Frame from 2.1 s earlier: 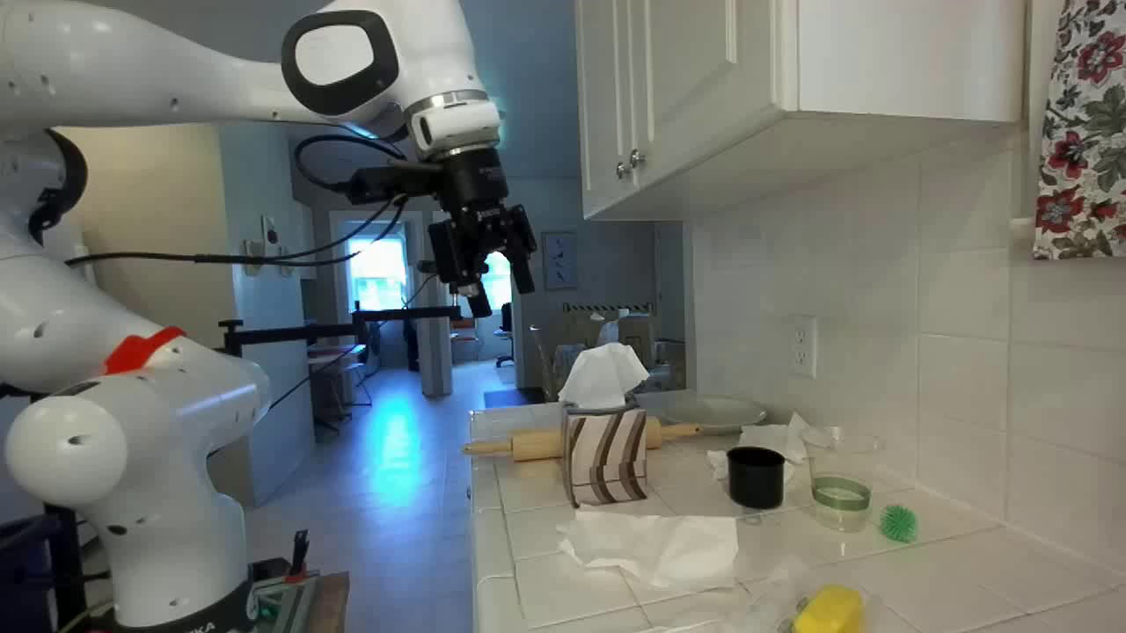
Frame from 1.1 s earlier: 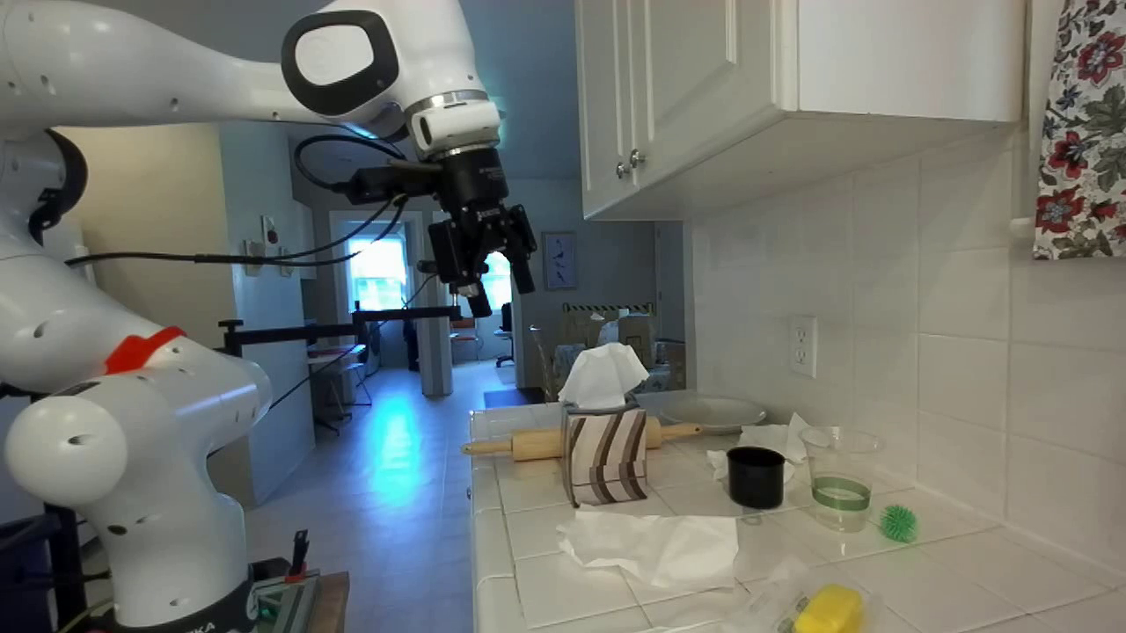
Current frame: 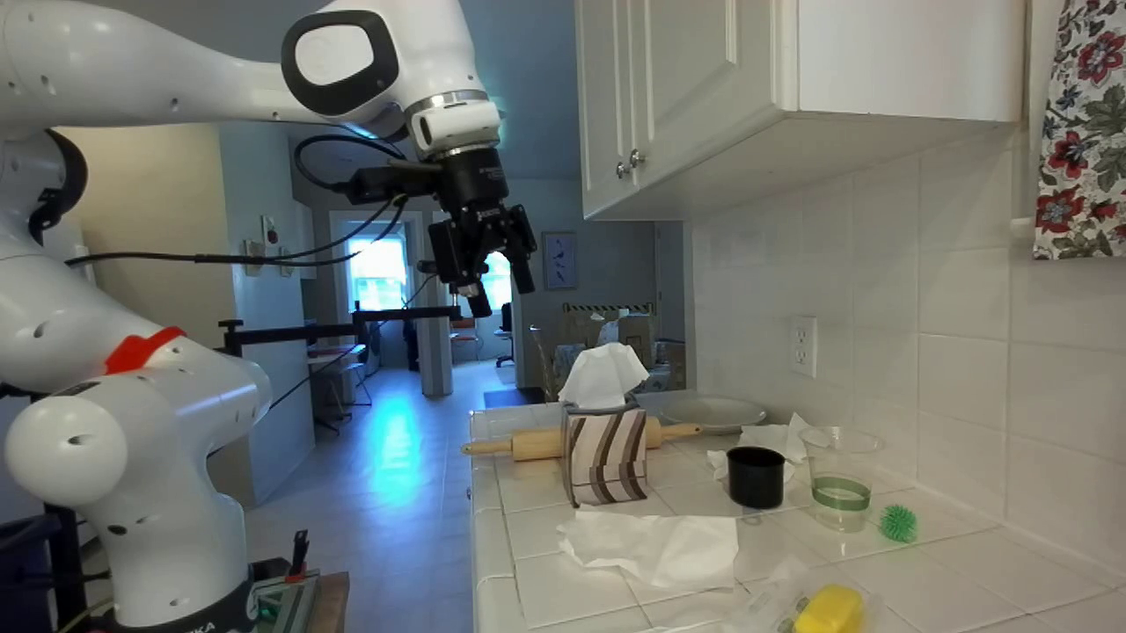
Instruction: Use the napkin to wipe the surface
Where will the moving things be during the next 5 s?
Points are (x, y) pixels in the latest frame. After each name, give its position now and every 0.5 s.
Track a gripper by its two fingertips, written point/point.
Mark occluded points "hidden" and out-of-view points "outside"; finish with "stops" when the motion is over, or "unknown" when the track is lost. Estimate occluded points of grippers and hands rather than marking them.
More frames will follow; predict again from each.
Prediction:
gripper: (486, 315)/(527, 294) (484, 320)/(528, 298) (495, 331)/(526, 317) (539, 343)/(543, 331) (542, 345)/(545, 333) (600, 407)/(586, 384) (635, 456)/(619, 419) (646, 478)/(629, 438) (659, 483)/(650, 443) (670, 527)/(657, 486) (677, 545)/(664, 501)

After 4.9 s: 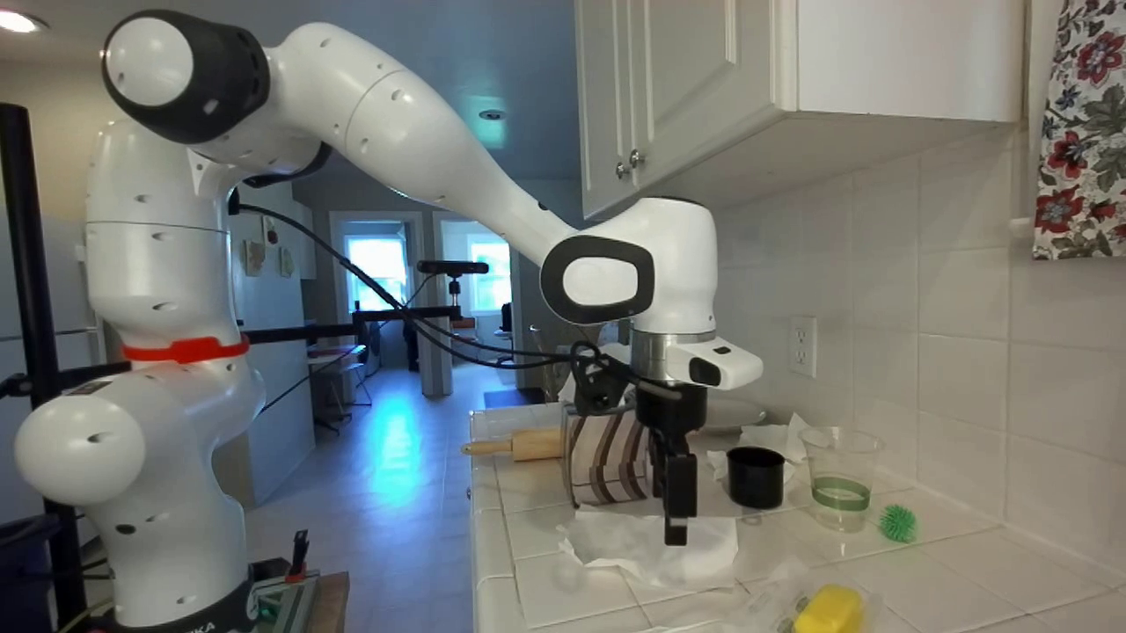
white paper napkin: (651, 547) (651, 547) (653, 547) (655, 547) (656, 547) (656, 547) (657, 548) (658, 550) (670, 553) (679, 553) (683, 550)
gripper: (676, 543)/(663, 500) (680, 552)/(667, 516) (677, 551)/(674, 540) (676, 545)/(675, 545) (691, 540)/(682, 520) (699, 549)/(681, 508) (707, 567)/(690, 529) (706, 565)/(700, 553) (714, 555)/(714, 554) (729, 542)/(728, 541) (732, 559)/(731, 559)

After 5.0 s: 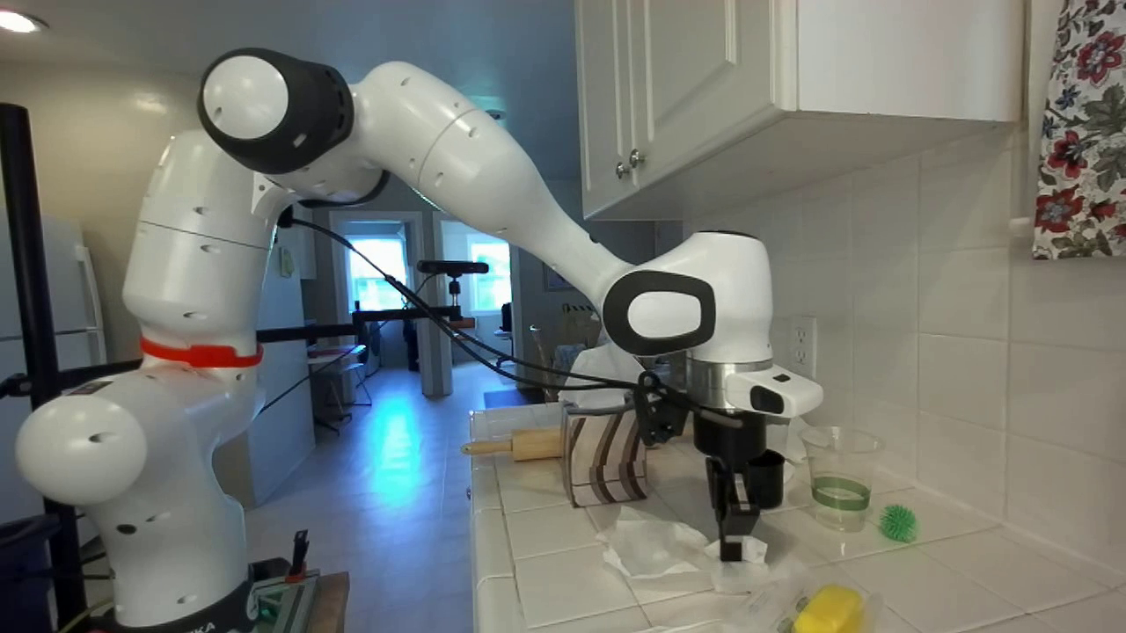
white paper napkin: (683, 550) (681, 541) (681, 538) (684, 533) (693, 535) (708, 549) (722, 556) (729, 549) (721, 536) (711, 536) (722, 541)
gripper: (732, 559)/(731, 559) (728, 549)/(727, 548) (727, 541)/(726, 541) (732, 532)/(731, 531) (726, 532)/(725, 531) (740, 551)/(740, 550) (779, 558)/(778, 557) (776, 546)/(775, 546) (763, 531)/(763, 531) (746, 532)/(745, 532) (772, 545)/(771, 544)

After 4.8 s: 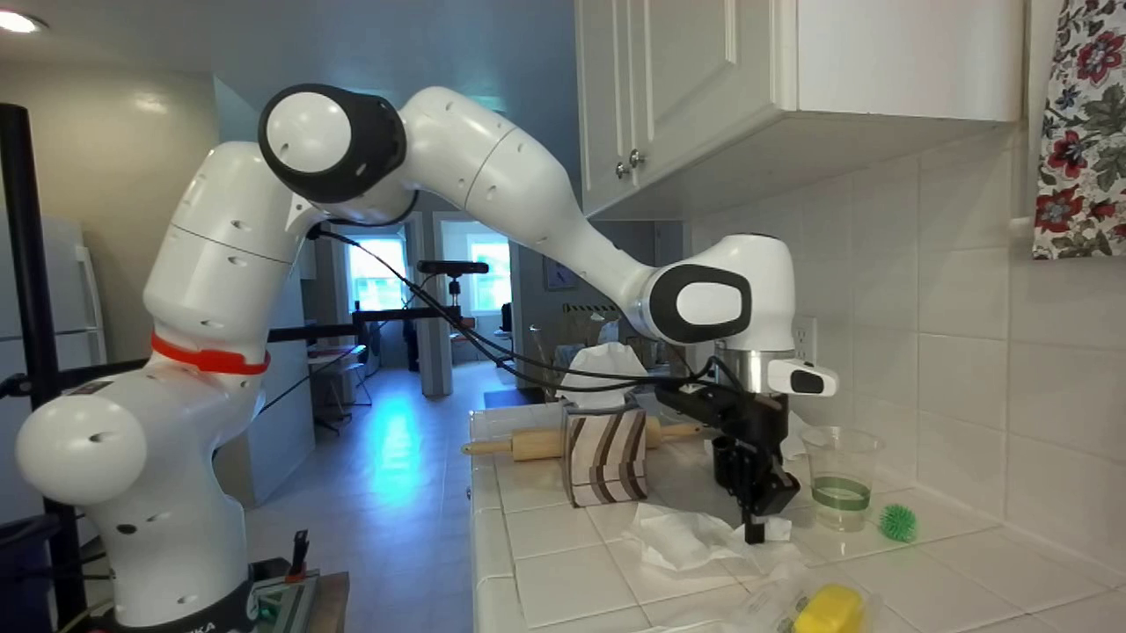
white paper napkin: (713, 540) (736, 543) (718, 534) (705, 529) (718, 539) stops
gripper: (755, 542)/(754, 541) (780, 536)/(779, 536) (757, 523)/(756, 522) (739, 529)/(738, 529) (767, 544)/(767, 543) (771, 543)/(771, 543) (758, 528)/(757, 527) (766, 537)/(765, 536) (766, 536)/(765, 535) (776, 547)/(775, 547) (763, 533)/(763, 533)

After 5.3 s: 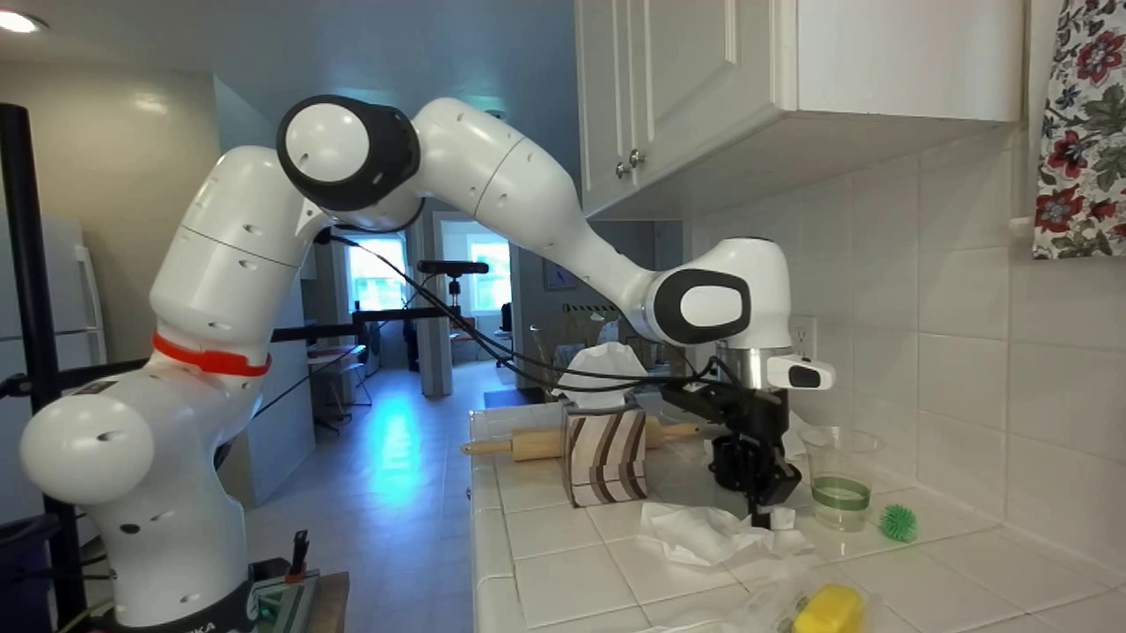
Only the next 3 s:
gripper: (762, 531)/(761, 530) (762, 530)/(758, 528) (755, 491)/(732, 478) (734, 468)/(710, 448) (711, 451)/(686, 438) (720, 428)/(692, 419) (717, 417)/(689, 408)

